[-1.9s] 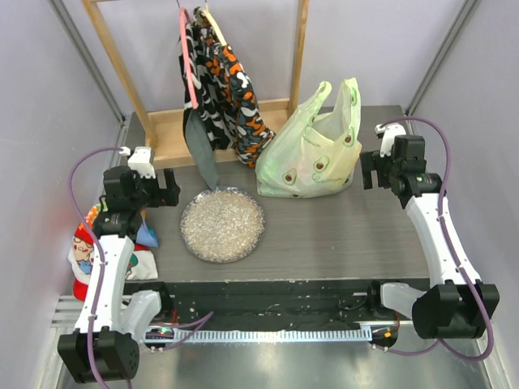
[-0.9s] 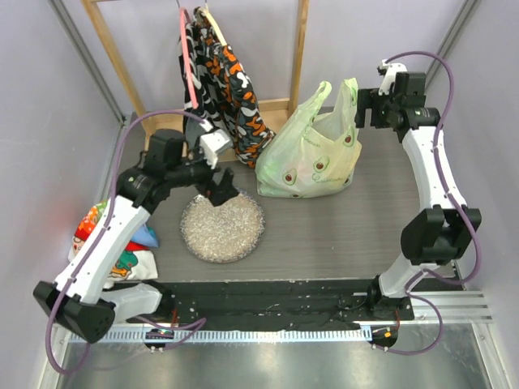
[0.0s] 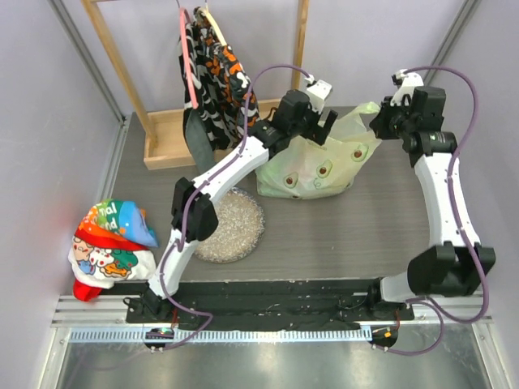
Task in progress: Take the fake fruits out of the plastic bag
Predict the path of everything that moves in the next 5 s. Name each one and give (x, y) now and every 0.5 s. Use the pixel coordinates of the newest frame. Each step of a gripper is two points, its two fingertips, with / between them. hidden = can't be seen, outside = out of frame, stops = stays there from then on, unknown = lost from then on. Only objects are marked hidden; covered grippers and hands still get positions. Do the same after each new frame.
light green plastic bag: (316, 157) (315, 160) (327, 147) (365, 133) (388, 184) (380, 184) (346, 163) (325, 180) (330, 182) (330, 182) (335, 173)
robot's left gripper: (306, 115)/(330, 130) (309, 102)/(323, 109) (328, 79)/(329, 79) (321, 64)/(326, 69) (330, 111)/(350, 128) (306, 143)/(324, 162) (252, 116)/(276, 134) (278, 115)/(299, 133) (317, 142)/(336, 152) (346, 153)/(365, 160) (344, 148)/(345, 148)
robot's right gripper: (373, 125)/(373, 125) (367, 143)/(367, 143) (397, 94)/(397, 94) (423, 97)/(423, 97) (397, 184)/(397, 184) (387, 156)/(387, 156) (280, 148)/(280, 148) (346, 199)/(346, 199) (360, 202)/(360, 202) (363, 202)/(363, 202) (373, 181)/(373, 181)

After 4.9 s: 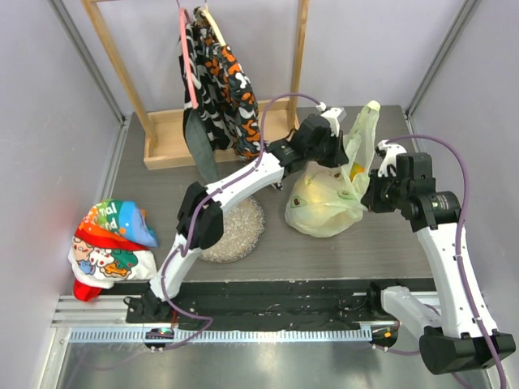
light green plastic bag: (330, 182) (350, 145) (349, 151) (346, 165) (344, 174) (342, 180) (342, 187) stops
yellow banana bunch: hidden hidden (356, 165) (360, 173) (362, 181) (355, 187) (351, 194) (353, 195) (354, 195) (355, 193) (357, 184)
green and orange mango: hidden hidden (332, 133) (342, 151) (351, 167) (351, 170) hidden (346, 185) hidden hidden hidden
red dragon fruit: hidden hidden (332, 156) (332, 163) (332, 167) (331, 173) (326, 186) (323, 189) (323, 189) (323, 190) (322, 184)
robot's left gripper: (346, 159)/(347, 159) (329, 99)/(329, 99) (326, 128)/(326, 128) (288, 186)/(297, 192) (299, 114)/(320, 133) (306, 154)/(320, 170) (277, 191)/(277, 192) (272, 166)/(287, 179) (247, 152)/(263, 163) (246, 152)/(261, 164) (244, 153)/(260, 165)
robot's right gripper: (365, 200)/(365, 200) (400, 92)/(400, 92) (406, 129)/(406, 129) (390, 199)/(415, 196) (384, 159)/(410, 151) (352, 191)/(370, 182) (379, 233)/(401, 222) (356, 175)/(371, 158) (352, 192)/(357, 178) (352, 203)/(355, 187) (354, 194)/(355, 187)

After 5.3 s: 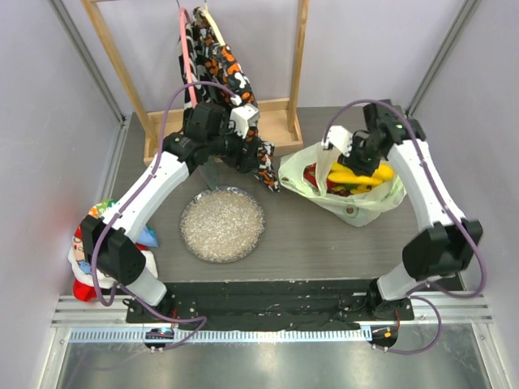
yellow banana bunch: (359, 175) (326, 168) (238, 207) (230, 220) (228, 213) (222, 213) (204, 204) (199, 201) (199, 203) (200, 206) (205, 210)
zebra-print garment on pink hanger: (202, 99) (197, 99) (188, 100) stops
robot's left gripper: (243, 152)/(259, 165) (226, 139)/(245, 150) (155, 139)/(181, 143) (144, 160)/(169, 161) (146, 164)/(170, 164) (147, 164)/(170, 163) (147, 167)/(170, 166) (150, 168)/(172, 166) (149, 168)/(171, 166) (142, 168)/(165, 165) (145, 170)/(166, 167)
robot's right gripper: (357, 173)/(360, 164) (346, 144)/(352, 133) (242, 205)/(241, 195) (224, 214)/(225, 207) (226, 215)/(231, 195) (237, 219)/(245, 195) (221, 207)/(228, 187) (228, 212)/(234, 190) (210, 213)/(223, 193) (219, 218)/(232, 203) (228, 213)/(241, 194)

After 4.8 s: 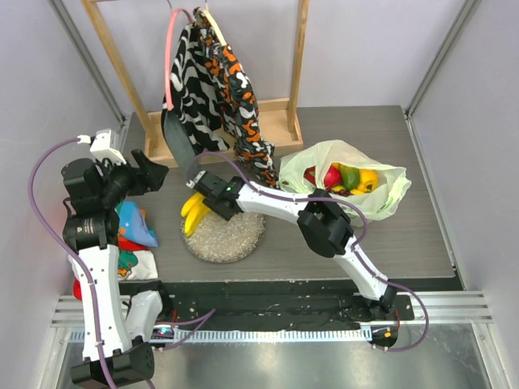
light green plastic bag: (345, 181) (345, 181) (341, 184) (341, 183) (337, 178) (337, 178) (341, 173) (341, 173) (341, 173) (339, 174) (336, 174)
green and orange mango: (347, 174) (347, 174) (347, 174) (349, 176) (346, 171) (309, 191) (250, 214) (247, 210) (245, 206) stops
robot's left gripper: (144, 169)/(166, 166) (146, 170)/(167, 167) (157, 170)/(180, 169) (159, 186)/(182, 188) (155, 190)/(179, 193) (157, 180)/(181, 182) (154, 175)/(179, 178) (147, 174)/(173, 176) (149, 175)/(174, 176) (149, 173)/(174, 175) (146, 177)/(171, 180)
robot's right gripper: (229, 213)/(236, 203) (229, 211)/(242, 186) (323, 159)/(334, 152) (343, 179)/(362, 173) (342, 170)/(358, 164) (321, 185)/(331, 169) (241, 219)/(245, 202) (248, 204)/(259, 192) (247, 207)/(261, 191) (337, 156)/(348, 147) (337, 191)/(351, 177)

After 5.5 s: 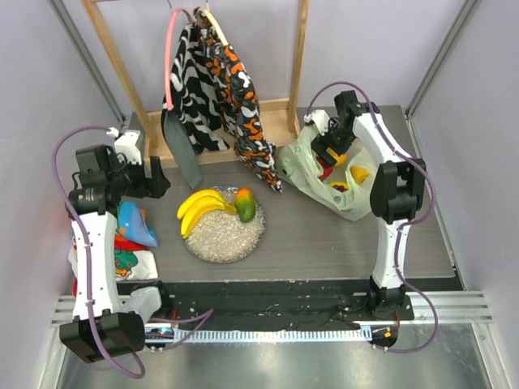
red dragon fruit: (321, 169) (316, 166) (315, 167) (314, 169) (320, 170) (323, 172) (324, 172) (336, 165) (358, 160) (307, 159) (252, 191)
robot's left gripper: (144, 180)/(169, 183) (143, 183)/(169, 185) (142, 183)/(167, 185) (142, 183)/(167, 184) (144, 176)/(169, 177) (146, 173)/(171, 174) (143, 180)/(168, 180) (144, 177)/(168, 177) (147, 162)/(170, 163) stops
robot's right gripper: (325, 167)/(337, 152) (316, 174)/(323, 160) (309, 172)/(317, 158) (314, 171)/(321, 161) (344, 170)/(348, 163) (325, 177)/(336, 160) (320, 178)/(326, 163) (333, 166)/(340, 148) (365, 171)/(368, 147) (353, 132)/(368, 107) (263, 242)/(257, 218)

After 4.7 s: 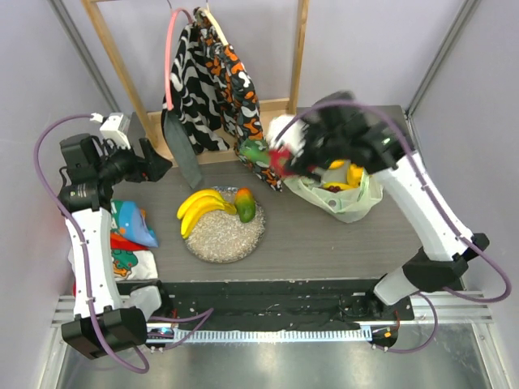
red dragon fruit: (274, 158) (240, 210) (213, 237) (204, 233) stops
robot's left gripper: (147, 161)/(171, 162) (143, 161)/(168, 163) (140, 171)/(167, 175) (140, 174)/(167, 178) (141, 173)/(167, 175) (143, 170)/(168, 172) (142, 168)/(167, 171) (140, 174)/(166, 176) (138, 178)/(164, 181) (140, 179)/(166, 181) (144, 175)/(169, 176)
robot's right gripper: (299, 171)/(305, 143) (253, 242)/(247, 220) (235, 240)/(221, 221) (218, 232)/(204, 213) (222, 231)/(207, 208) (275, 160)/(278, 132) (330, 154)/(335, 145) (327, 158)/(339, 145) (328, 163)/(340, 150) (338, 150)/(345, 142) (330, 151)/(342, 138)

